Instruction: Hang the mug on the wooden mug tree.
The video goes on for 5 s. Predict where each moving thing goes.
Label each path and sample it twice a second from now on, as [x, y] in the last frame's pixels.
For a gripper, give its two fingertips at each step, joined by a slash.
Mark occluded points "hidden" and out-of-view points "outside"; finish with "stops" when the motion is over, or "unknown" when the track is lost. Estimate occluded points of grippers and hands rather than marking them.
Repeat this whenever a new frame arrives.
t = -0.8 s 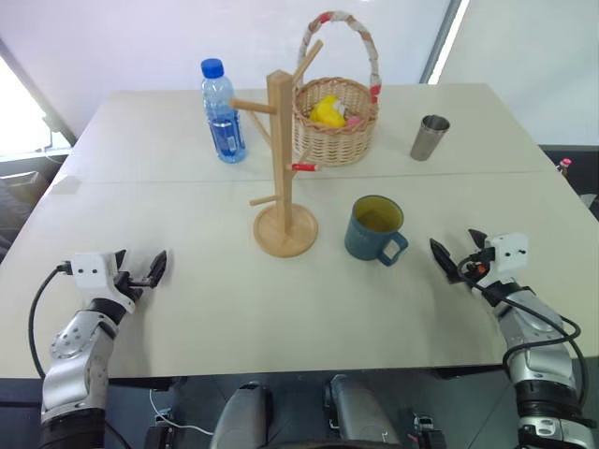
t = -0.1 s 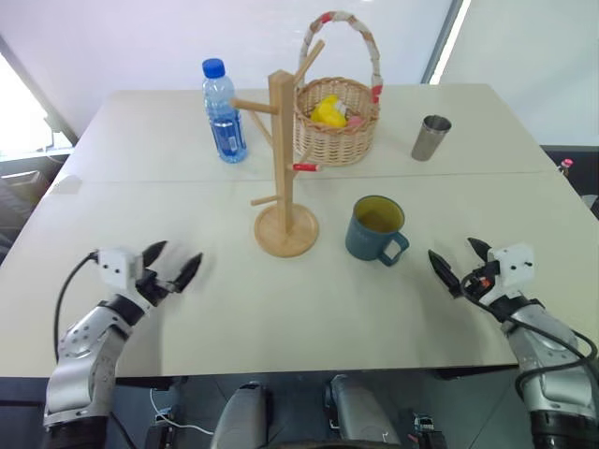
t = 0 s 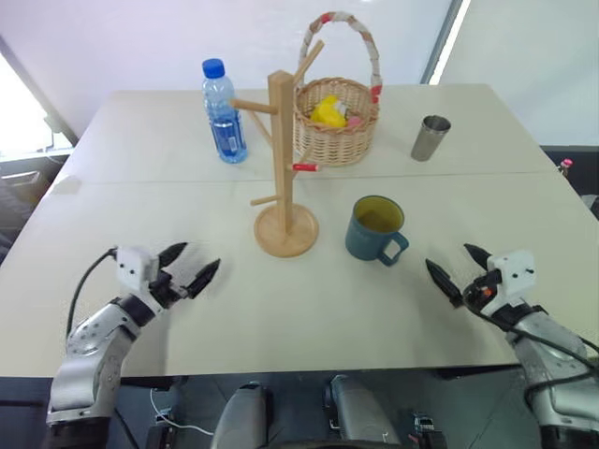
blue mug with yellow interior: [375, 228] [375, 228] [376, 228] [379, 228] [362, 246] [330, 264] [320, 228] [307, 197] [294, 196] [299, 202] [302, 202]
left gripper: [187, 242]/[221, 259] [246, 260]/[269, 294] [296, 277]/[309, 325] [294, 276]/[309, 323] [272, 264]/[291, 306] [242, 245]/[263, 279] [233, 230]/[257, 264] [227, 216]/[253, 250] [230, 206]/[256, 240] [228, 203]/[255, 236] [179, 215]/[213, 230]
right gripper: [426, 259]/[464, 244] [407, 255]/[448, 243] [392, 251]/[435, 241] [395, 245]/[424, 239] [382, 244]/[396, 239] [352, 235]/[357, 227] [338, 197]/[342, 189] [322, 166]/[326, 157] [308, 165]/[313, 156] [326, 166]/[337, 132] [371, 206]/[391, 183]

